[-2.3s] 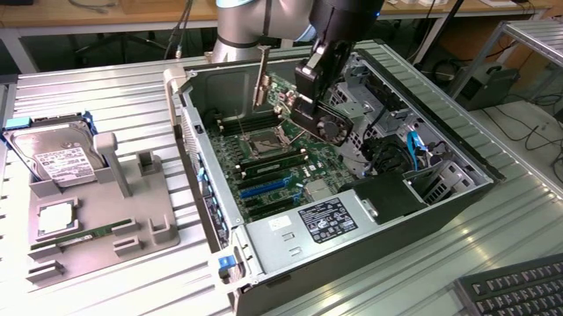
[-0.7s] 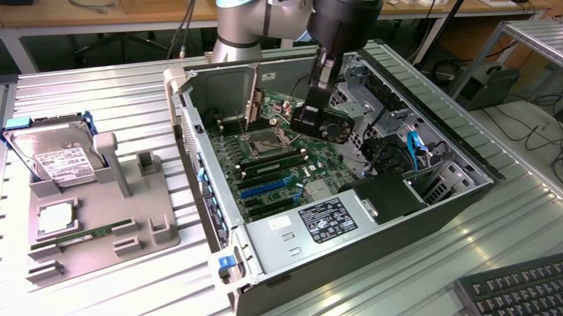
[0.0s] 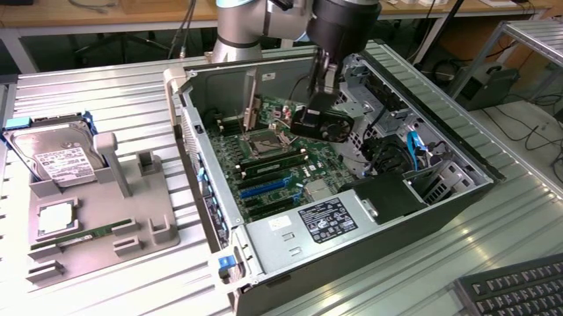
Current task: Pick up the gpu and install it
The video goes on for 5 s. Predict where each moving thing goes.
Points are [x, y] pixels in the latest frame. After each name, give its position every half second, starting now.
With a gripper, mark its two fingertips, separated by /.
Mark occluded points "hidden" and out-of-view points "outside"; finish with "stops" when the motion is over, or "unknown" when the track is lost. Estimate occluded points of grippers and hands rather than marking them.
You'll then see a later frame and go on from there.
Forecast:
graphics card: [299, 117] [298, 119] [297, 121] [295, 123] [294, 126] [293, 128] [291, 130] [287, 135] [282, 140] [278, 145] [274, 150]
gripper: [310, 115]/[310, 122] [310, 116]/[310, 123] [309, 118]/[311, 125] [309, 119]/[311, 126] [308, 121]/[311, 128] [307, 123]/[311, 130] [301, 126]/[305, 133] [292, 129]/[296, 137] [288, 133]/[292, 140] [285, 137]/[289, 145] [280, 143]/[285, 151]

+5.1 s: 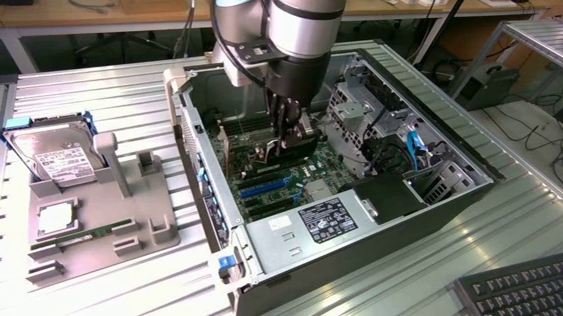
graphics card: [273, 151] [272, 154] [271, 157] [270, 160] [269, 162] [269, 164] [268, 167] [268, 168] [268, 168] [267, 171] [266, 174]
gripper: [280, 144]/[284, 152] [278, 149]/[282, 157] [278, 155]/[282, 162] [277, 155]/[281, 163] [276, 156]/[280, 164] [275, 160]/[279, 167] [275, 162]/[279, 170] stops

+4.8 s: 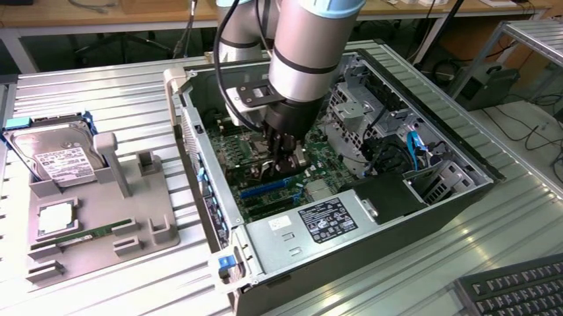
gripper: [274, 165]/[277, 173] [273, 168]/[276, 175] [269, 172]/[273, 180] [268, 167]/[274, 178] [267, 165]/[268, 167] [266, 166]/[266, 166] [266, 166]/[266, 166] [266, 166]/[266, 166] [265, 168]/[265, 168] [262, 173]/[262, 173] [262, 173]/[262, 174]

